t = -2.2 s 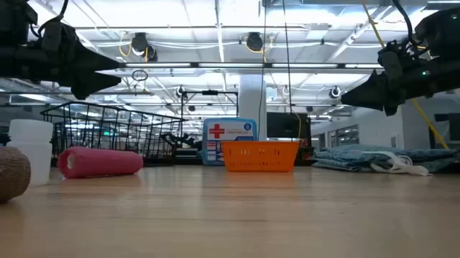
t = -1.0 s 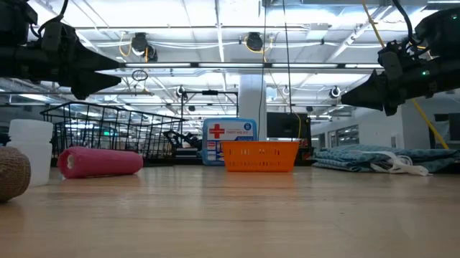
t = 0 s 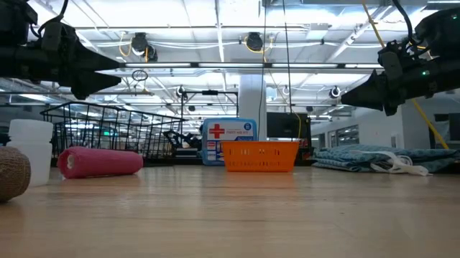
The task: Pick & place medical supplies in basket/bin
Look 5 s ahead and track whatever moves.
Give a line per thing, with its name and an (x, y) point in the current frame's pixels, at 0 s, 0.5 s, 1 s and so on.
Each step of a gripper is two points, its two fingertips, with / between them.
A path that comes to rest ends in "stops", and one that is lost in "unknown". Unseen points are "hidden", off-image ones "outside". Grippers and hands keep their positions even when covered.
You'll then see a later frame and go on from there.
robot's left gripper: (123, 80)/(120, 65) (123, 80)/(120, 65) (123, 80)/(120, 65) (123, 80)/(120, 65) (123, 80)/(120, 65) (123, 80)/(120, 65) (123, 65)/(119, 42) (123, 63)/(118, 39) (122, 55)/(112, 27) (91, 80)/(92, 50) outside

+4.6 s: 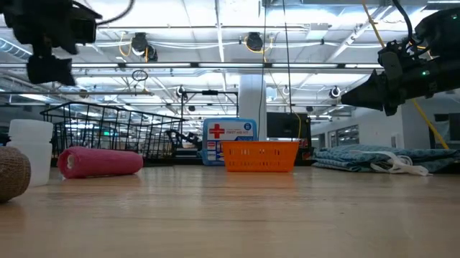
black bandage roll: hidden hidden hidden hidden hidden (62, 114) (139, 57) (185, 57) (219, 61) (229, 65) (230, 62)
robot's left gripper: (75, 89)/(76, 57) outside outside outside outside (31, 137)/(45, 130) (159, 58)/(162, 45) (195, 60)/(198, 50) (224, 80)/(226, 74) (226, 79)/(228, 73) (228, 77)/(229, 71)
robot's right gripper: (340, 118)/(341, 119) (340, 118)/(341, 119) (340, 118)/(341, 119) (340, 118)/(341, 119) (340, 118)/(341, 119) (340, 118)/(341, 119) (340, 118)/(341, 119) (340, 118)/(341, 119) (340, 117)/(341, 119) (336, 100)/(338, 103) (311, 45)/(311, 49)

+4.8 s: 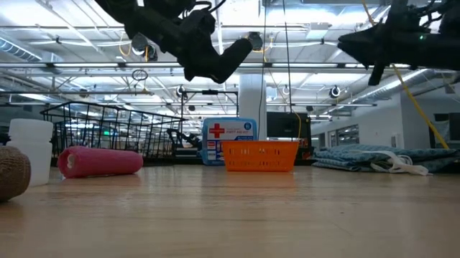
black bandage roll: (231, 61) (229, 63) (226, 65) (226, 68) (226, 70) (228, 53) (232, 12) (258, 55) (251, 44) (248, 1) hidden
robot's left gripper: (228, 76)/(229, 71) (225, 80)/(226, 75) (219, 85)/(220, 80) (222, 90)/(223, 86) (225, 89)/(226, 84) (221, 65)/(222, 59) (219, 28)/(219, 18) (221, 15)/(219, 4) (235, 10)/outside (231, 1)/outside outside
robot's right gripper: (332, 47)/(331, 52) (273, 45)/(273, 52) (238, 55)/(239, 70) (233, 54)/(234, 70) (235, 65)/(236, 75) (235, 61)/(235, 63) (248, 34)/(247, 37) (272, 55)/(271, 58) (262, 43)/(261, 45) (260, 5)/(260, 7) outside

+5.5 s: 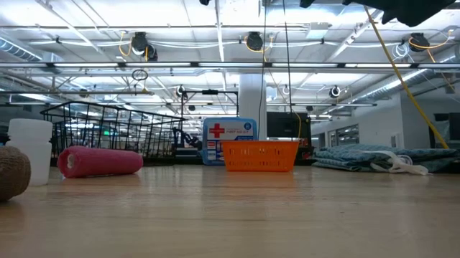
black bandage roll: hidden hidden hidden hidden hidden (256, 0) (270, 32) (279, 49) (282, 49) (277, 47) (341, 9)
robot's left gripper: outside outside outside outside outside (239, 1)/outside (258, 38)/(258, 35) (267, 54)/(268, 51) (268, 52)/(268, 48) (264, 48)/(264, 41) outside
robot's right gripper: outside outside outside outside outside (271, 3)/(268, 11) (269, 4)/(269, 16) (272, 48)/(268, 62) (280, 66)/(276, 75) (279, 69)/(277, 71) (332, 30)/(329, 35)

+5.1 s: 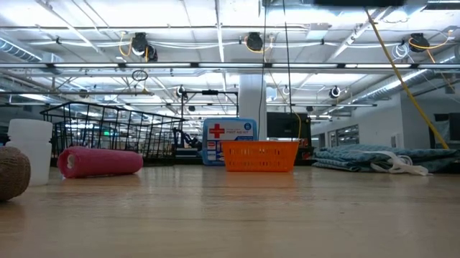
robot's left gripper: outside outside (193, 14)/outside (195, 18)/outside (195, 18)/outside (195, 18)/outside (195, 18)/outside (188, 36)/(189, 16) (153, 84)/(155, 64) (125, 107)/(127, 97) (118, 136)/(123, 133)
robot's right gripper: (357, 11)/(353, 17) outside outside outside outside outside outside (421, 14)/(391, 36) outside outside outside

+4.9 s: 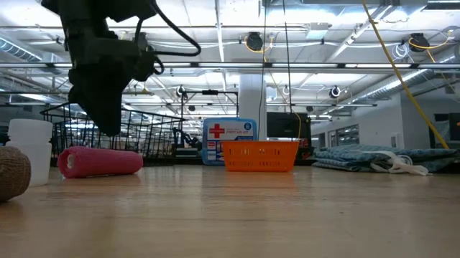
pink bandage roll: (100, 162) (100, 162) (100, 162) (100, 162) (126, 142) (169, 108) (224, 40) (233, 27) (233, 25) stops
robot's left gripper: (117, 136)/(122, 133) (106, 139)/(118, 133) (87, 152)/(106, 151) (68, 175)/(87, 179) (84, 175)/(92, 176) (149, 125)/(153, 120) (214, 57)/(215, 46) (218, 53)/(218, 41) (216, 50)/(215, 37) stops
robot's right gripper: outside outside outside outside outside outside outside (336, 7)/(326, 16) (304, 25)/(297, 34) (274, 28)/(265, 50) (257, 14)/(243, 44)

